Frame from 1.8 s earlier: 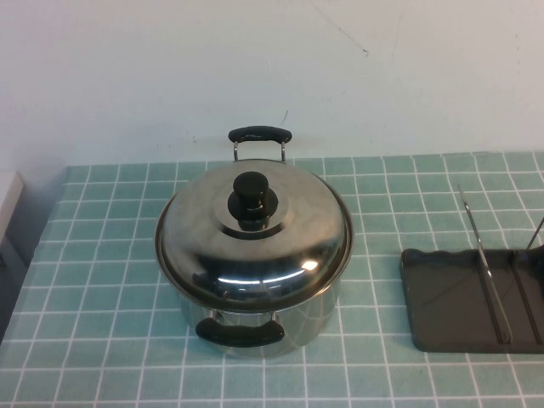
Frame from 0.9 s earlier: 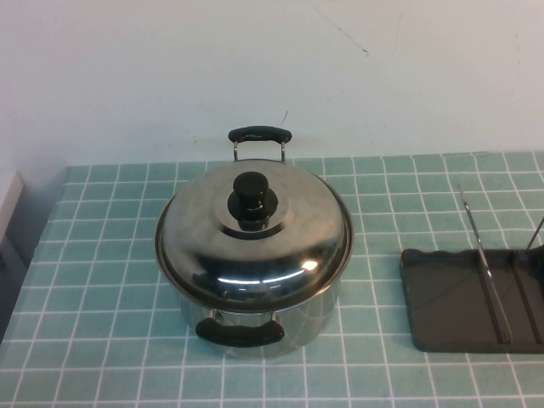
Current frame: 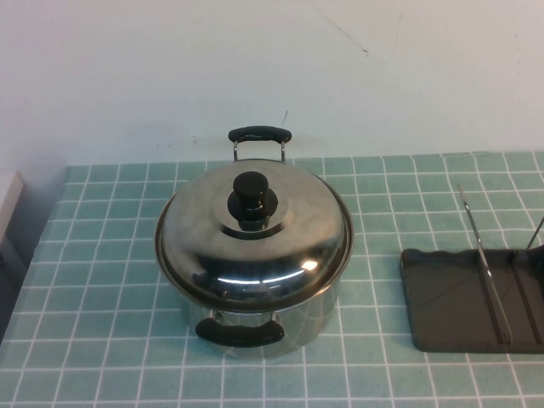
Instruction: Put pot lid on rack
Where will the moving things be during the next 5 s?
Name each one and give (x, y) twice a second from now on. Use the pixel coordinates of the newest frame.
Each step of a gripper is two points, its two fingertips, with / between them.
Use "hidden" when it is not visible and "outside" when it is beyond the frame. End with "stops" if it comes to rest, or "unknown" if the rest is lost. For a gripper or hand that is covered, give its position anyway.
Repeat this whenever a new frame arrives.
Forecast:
steel pot lid with black knob: (253, 233) (253, 233) (253, 233) (253, 233) (269, 224) (296, 209) (322, 194) (352, 197) (383, 204) (417, 204) (451, 180)
left gripper: outside outside (227, 189)/(183, 168) (263, 199)/(219, 182) (282, 189)/(242, 172) (290, 167)/(258, 146) (298, 145)/(274, 121) (325, 146)/(302, 122) (357, 154)/(332, 131) (385, 166)/(360, 142) (402, 187)/(374, 152)

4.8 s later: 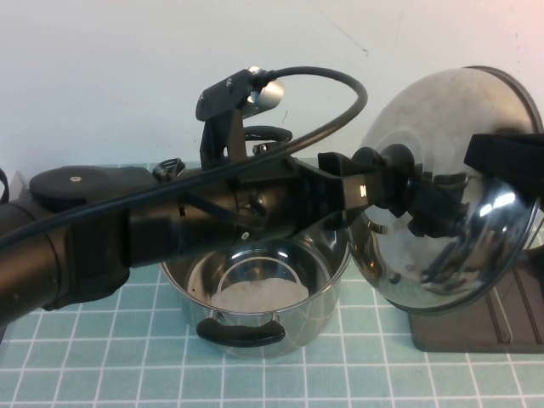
steel pot lid with black knob: (446, 190) (459, 163) (505, 138) (527, 165) (511, 196) (512, 210) (520, 224) (529, 238) stops
left gripper: (394, 185)/(371, 156) (415, 189)/(378, 146) (282, 83)/(250, 68) (135, 74)/(117, 64) (54, 138)/(37, 131) (44, 138)/(26, 131) outside outside outside outside outside
right gripper: (468, 151)/(491, 153) (468, 142)/(491, 145) (497, 144)/(518, 147) (507, 175)/(528, 175) (488, 197)/(510, 195) (485, 202)/(507, 201) outside outside outside outside outside

